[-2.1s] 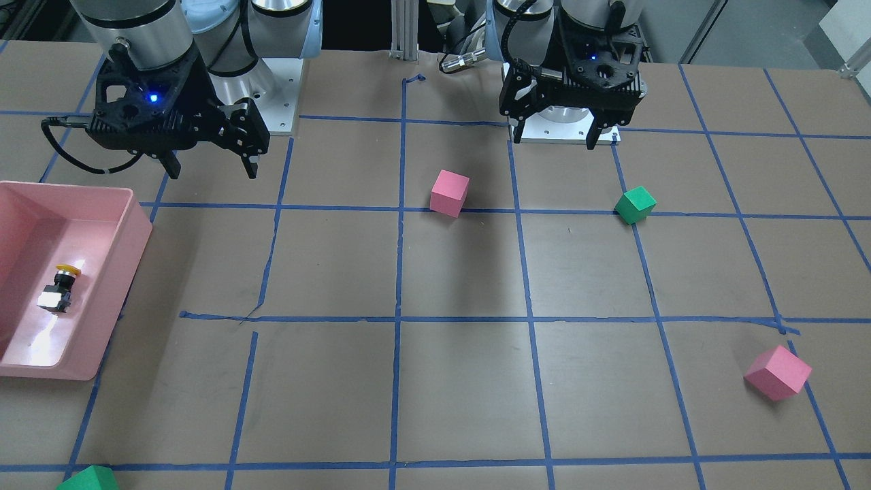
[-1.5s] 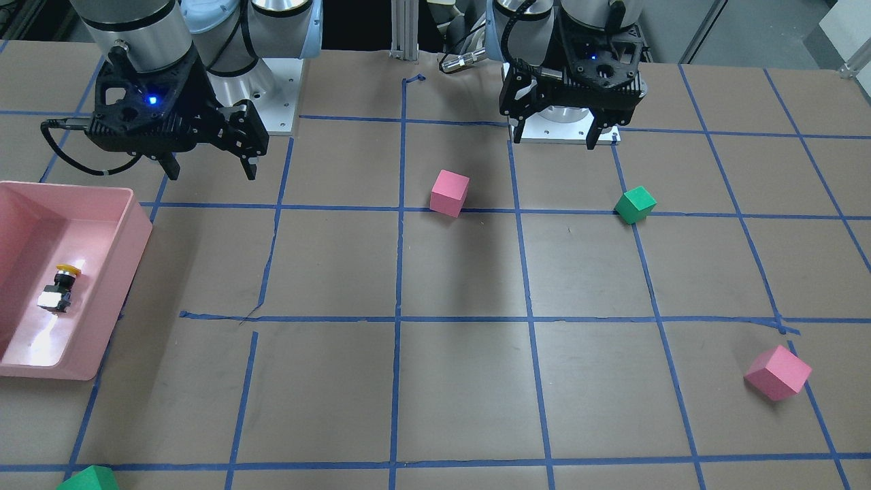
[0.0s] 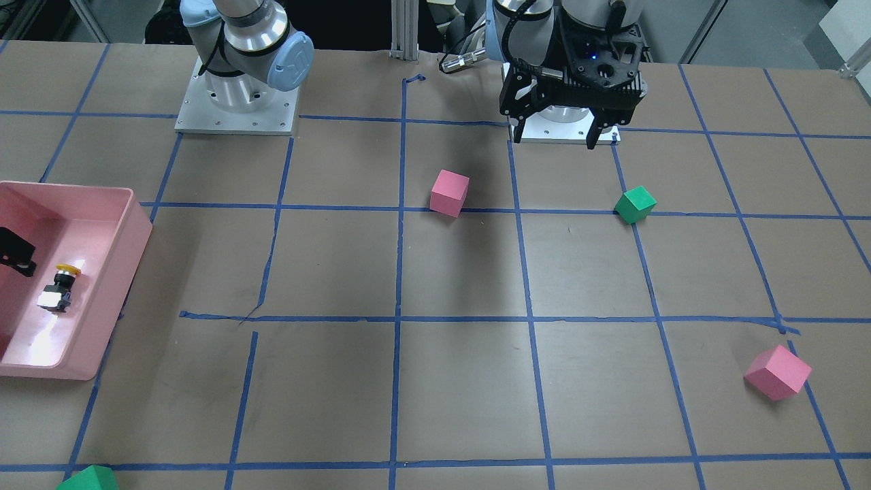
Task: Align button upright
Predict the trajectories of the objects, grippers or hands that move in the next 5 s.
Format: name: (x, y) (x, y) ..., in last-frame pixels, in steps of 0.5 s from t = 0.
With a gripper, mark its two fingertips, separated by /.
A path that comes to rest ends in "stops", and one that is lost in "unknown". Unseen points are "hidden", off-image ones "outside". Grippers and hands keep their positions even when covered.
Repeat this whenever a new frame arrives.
robot's left gripper: (586, 144)/(519, 140) (586, 147)/(519, 142) (594, 148)/(526, 143) (604, 144)/(536, 141) (604, 141)/(537, 141) (602, 141)/(536, 140) (601, 145)/(534, 145) (598, 164)/(533, 164) stops
robot's right gripper: (29, 271)/outside (69, 285)/(16, 283) (73, 284)/(22, 282) (74, 290)/(23, 287) (80, 298)/(29, 296) (87, 297)/(37, 295) (91, 296)/(42, 294) (93, 295)/(47, 294) (86, 296)/(61, 295) (84, 295)/(59, 294) (60, 293)/(34, 292)

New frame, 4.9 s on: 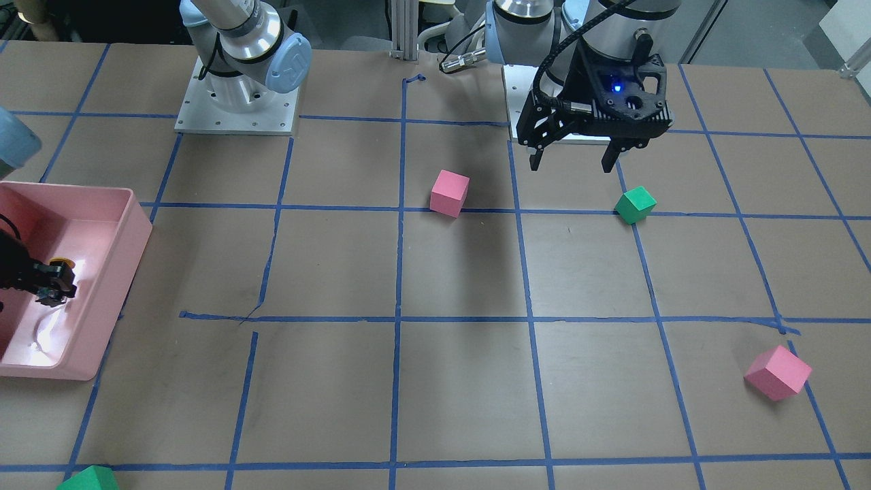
yellow-capped black push button: (56, 280) (90, 281) (124, 281) (151, 282) hidden hidden hidden hidden hidden hidden hidden
robot's right gripper: (73, 294)/(47, 293) (33, 288)/(3, 288) (74, 288)/(41, 290) (208, 298)/(176, 297) (343, 309)/(314, 308) (404, 306)/(378, 305) (416, 306)/(392, 306) (419, 306)/(395, 305) (418, 305)/(394, 304) (421, 304)/(389, 303) (408, 300)/(365, 299)

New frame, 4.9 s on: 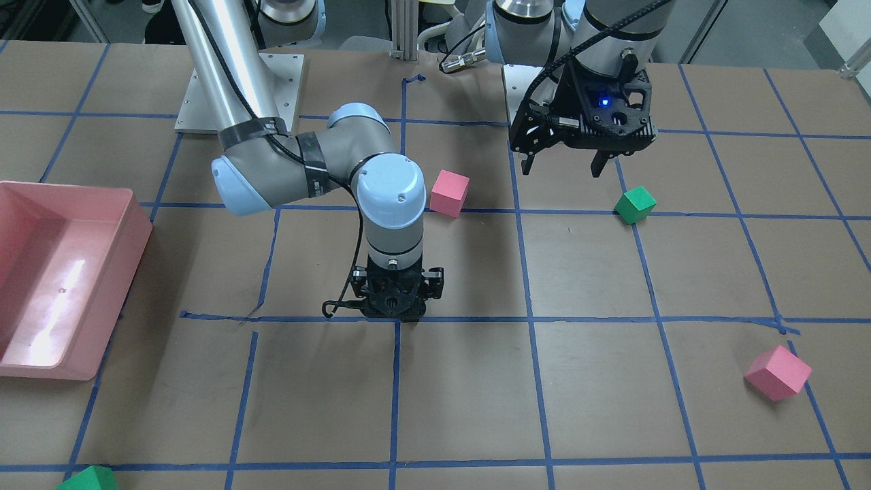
robot's left gripper: (591, 172)/(527, 170) (587, 172)/(524, 171) (582, 173)/(521, 171) (577, 172)/(516, 170) (574, 172)/(514, 169) (568, 170)/(508, 167) (544, 166)/(486, 165) (499, 188)/(447, 192) (475, 213)/(426, 217) (456, 239)/(409, 242) (440, 256)/(394, 260)
robot's right gripper: (419, 302)/(380, 301) (334, 282)/(283, 282) (270, 215)/(205, 214) (251, 164)/(175, 164) stops

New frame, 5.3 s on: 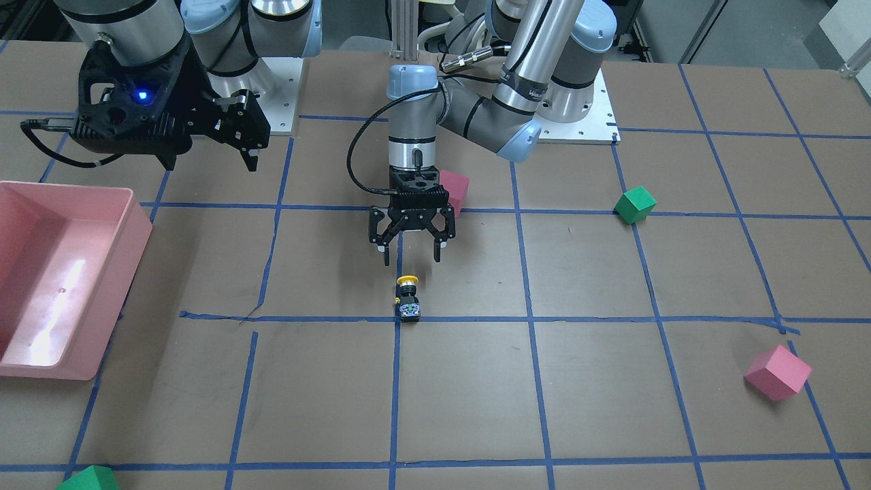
yellow-capped black push button: (407, 299) (407, 299) (407, 299) (406, 300) (403, 302) (406, 312) (414, 328) (405, 308) (393, 284) (395, 289) (398, 296)
robot's left gripper: (435, 261)/(390, 265) (433, 270)/(387, 273) (432, 280)/(387, 282) (427, 286)/(391, 287) (419, 289)/(398, 290) (414, 309)/(392, 309) (427, 317)/(405, 319) (402, 283)/(385, 293) (394, 264)/(383, 281) (394, 277)/(384, 296) (403, 279)/(393, 298)

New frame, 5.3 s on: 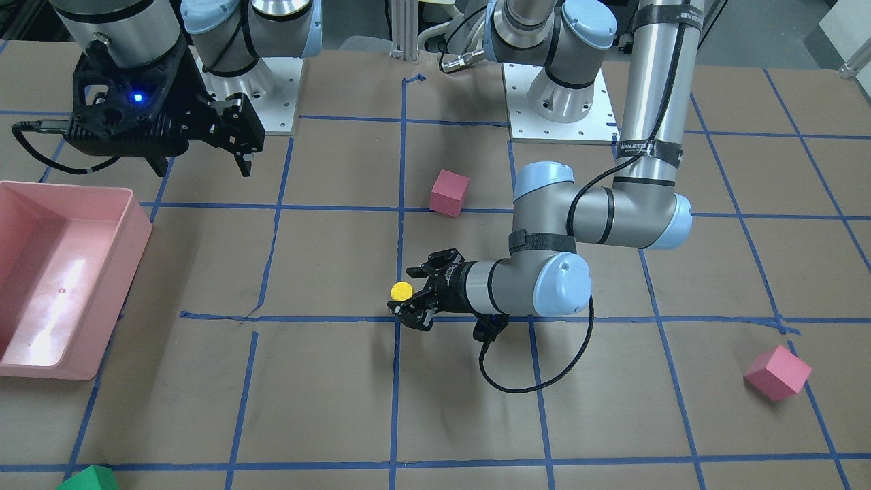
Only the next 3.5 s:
robot's left gripper: (406, 276)/(393, 301) (420, 263)/(396, 304) (476, 219)/(436, 243) (540, 174)/(483, 174) (563, 135)/(501, 127) (569, 128)/(505, 117) (605, 144)/(535, 137) (606, 149)/(537, 145)

